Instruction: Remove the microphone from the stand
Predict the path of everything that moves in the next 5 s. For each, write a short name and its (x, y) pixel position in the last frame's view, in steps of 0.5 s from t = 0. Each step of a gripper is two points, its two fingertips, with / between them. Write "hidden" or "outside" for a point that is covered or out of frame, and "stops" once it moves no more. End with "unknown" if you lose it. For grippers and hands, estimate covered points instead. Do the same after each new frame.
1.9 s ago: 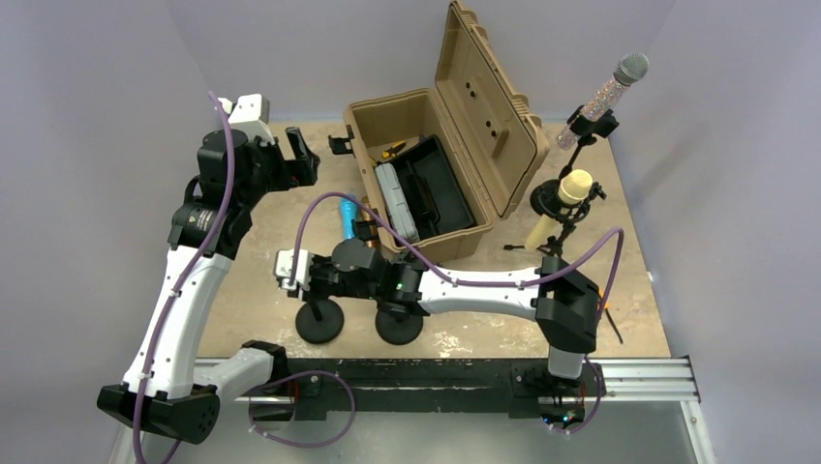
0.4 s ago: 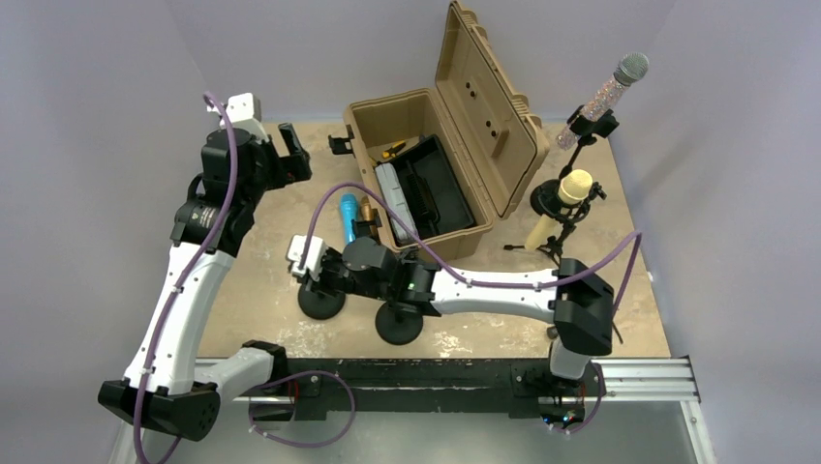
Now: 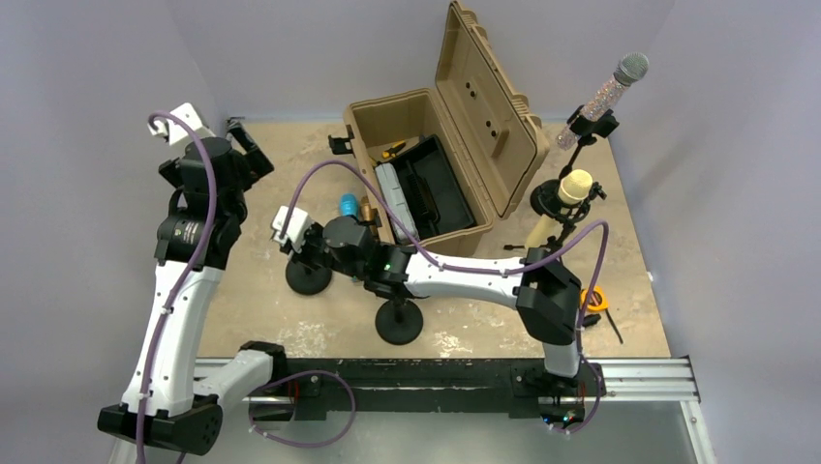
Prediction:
black round-base stand with clip: (304, 255) (305, 209) (312, 199) stops
black round-base stand with shock mount: (408, 297) (408, 297) (408, 297) (408, 297) (408, 297) (408, 297) (408, 297) (408, 297) (407, 297) (388, 297) (351, 277)
robot's left gripper: (210, 176)/(253, 151) (186, 189)/(226, 157) (180, 192)/(219, 159) (188, 188)/(228, 157) (207, 174)/(251, 152) (321, 181)/(358, 187) (375, 274)/(400, 298) (389, 287)/(412, 310) (396, 288)/(406, 298) (377, 289)/(388, 300) (338, 270)/(351, 279)
robot's right gripper: (284, 240)/(287, 233) (285, 194)/(289, 188) (285, 181)/(296, 165) (271, 186)/(291, 152) (302, 156)/(331, 118) (396, 156)/(432, 126) (446, 153)/(484, 122) (459, 156)/(496, 125) (456, 158)/(494, 127) stops

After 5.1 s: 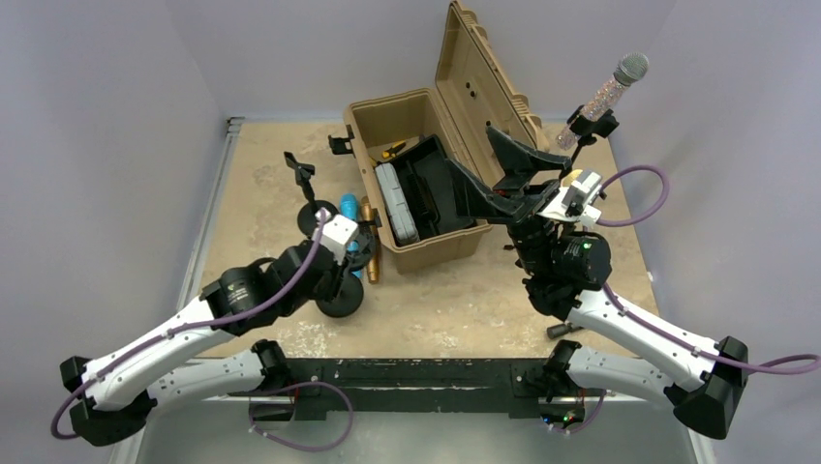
black round-base stand with shock mount: (345, 273) (291, 239) (261, 221) stops
robot's left gripper: (330, 266)/(344, 274) (251, 226)/(267, 221) (254, 215)/(267, 207) (250, 216)/(276, 200) (238, 202)/(273, 178) (283, 179)/(319, 172) (296, 187)/(330, 184) (328, 192)/(360, 206) (337, 200)/(368, 221) stops
robot's right gripper: (451, 157)/(489, 127) (450, 157)/(488, 127) (446, 157)/(483, 127) (437, 157)/(476, 127) (436, 157)/(474, 127) (419, 158)/(457, 131) (401, 158)/(439, 133) (448, 141)/(489, 134) (517, 130)/(554, 153) (546, 156)/(570, 188) (581, 107)/(612, 141)

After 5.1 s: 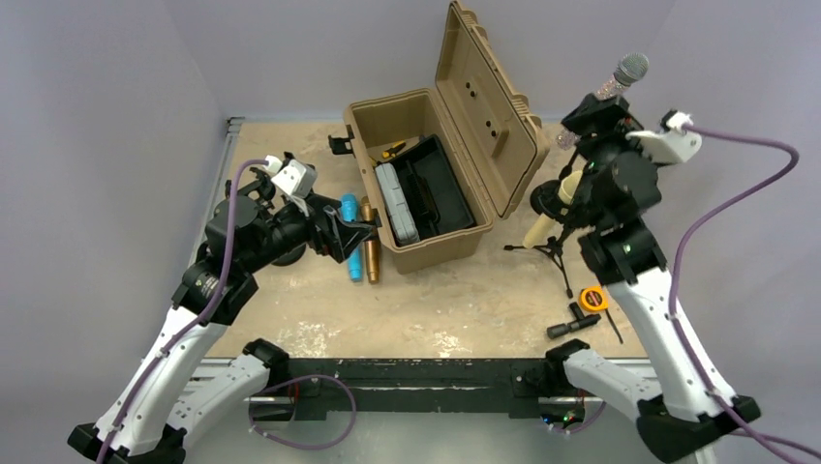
cream microphone: (559, 209) (559, 209) (559, 209) (559, 209) (558, 209) (573, 191) (610, 147) (591, 118) (431, 169) (341, 237) (330, 272)
robot's left gripper: (342, 203)/(372, 226) (349, 207)/(378, 231) (352, 212)/(381, 237) (353, 213)/(382, 238) (353, 213)/(382, 237) (352, 213)/(381, 237) (351, 212)/(381, 236) (346, 209)/(376, 233) (292, 200)/(334, 207) (197, 225)/(240, 196) (177, 240)/(214, 203)
robot's right gripper: (594, 95)/(628, 128) (611, 89)/(651, 113) (581, 136)/(622, 153) (567, 156)/(603, 168) (565, 165)/(589, 174) (580, 150)/(600, 156) (641, 86)/(667, 94) (612, 49)/(643, 44) (408, 147)/(418, 126) (305, 216)/(312, 200) (292, 250)/(301, 237)

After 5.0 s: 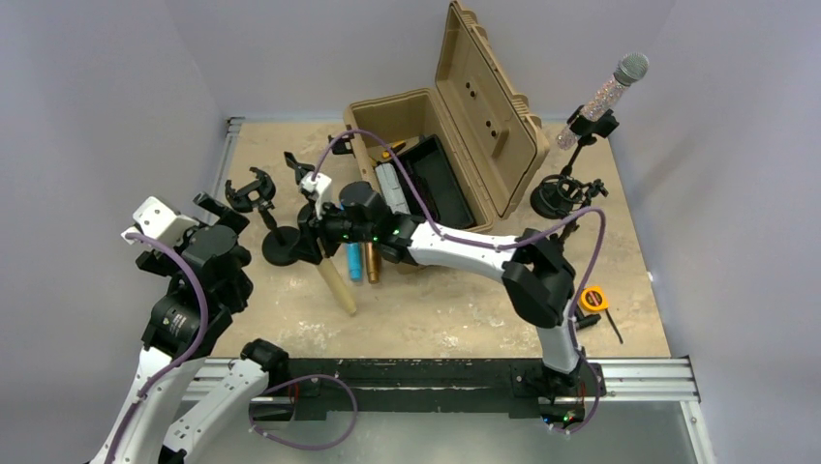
cream microphone: (330, 274) (335, 278) (341, 281) (346, 284) stops
robot's left gripper: (178, 240)/(215, 202) (188, 232)/(227, 198) (202, 224)/(243, 194) (207, 221)/(248, 193) (210, 220)/(252, 193) (211, 219)/(253, 193) (215, 218)/(258, 193) (220, 215)/(263, 192) (227, 213)/(270, 192) (247, 205)/(292, 193) (258, 203)/(303, 196)
robot's right gripper: (291, 253)/(300, 241) (291, 252)/(303, 240) (295, 256)/(307, 245) (294, 263)/(306, 252) (293, 262)/(312, 245) (281, 244)/(303, 223) (299, 213)/(328, 189) (390, 154)/(431, 144) (523, 126)/(557, 144) (600, 124)/(633, 154) (627, 137)/(659, 167)

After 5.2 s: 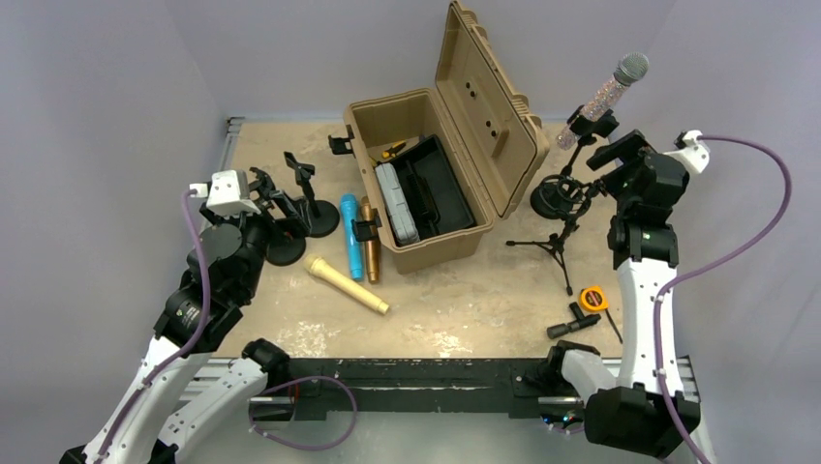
black tripod stand with shock mount: (558, 227) (558, 227) (558, 227) (553, 231) (545, 233) (543, 241) (541, 246) (540, 247) (525, 257) (508, 267) (501, 266)
robot's left gripper: (259, 203)/(304, 196) (261, 203)/(307, 196) (263, 202)/(308, 197) (265, 202)/(310, 197) (308, 200)/(348, 206) (438, 234)/(464, 255) (504, 224)/(526, 233) (515, 238)/(527, 240) (511, 254)/(521, 255) (497, 276)/(506, 279) (489, 269)/(505, 276)
robot's right gripper: (603, 149)/(632, 177) (589, 163)/(609, 193) (589, 165)/(600, 184) (589, 174)/(596, 185) (564, 178)/(574, 185) (550, 180)/(559, 186) (540, 186)/(550, 189) (536, 188)/(546, 190) (525, 200)/(535, 200) (490, 217)/(496, 215) (486, 210)/(493, 209)

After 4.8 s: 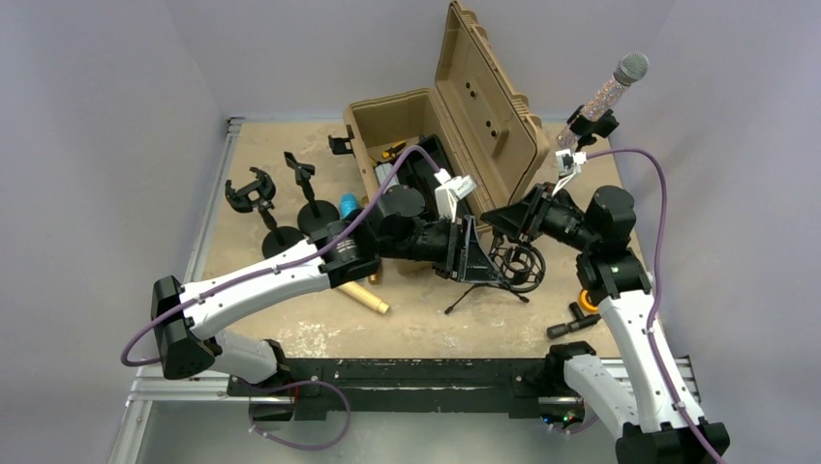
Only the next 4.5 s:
black tripod stand with shock mount: (502, 267) (501, 266) (500, 265) (500, 265) (500, 265) (500, 265) (498, 266) (484, 270) (470, 272) (465, 273)
robot's left gripper: (492, 274)/(502, 278) (475, 256)/(497, 274) (444, 242)/(469, 260) (467, 257)/(486, 269) (461, 237)/(473, 249) (457, 214)/(472, 245) (506, 214)/(514, 241) (504, 237)/(506, 240) (461, 230)/(464, 232) (448, 234)/(452, 235)
robot's right gripper: (482, 216)/(488, 214) (492, 201)/(514, 201) (510, 186)/(545, 185) (521, 189)/(557, 177) (522, 190)/(560, 178) (526, 182)/(565, 170) (526, 177)/(565, 166) (526, 172)/(565, 162) (515, 163)/(552, 153) (502, 166)/(537, 150)

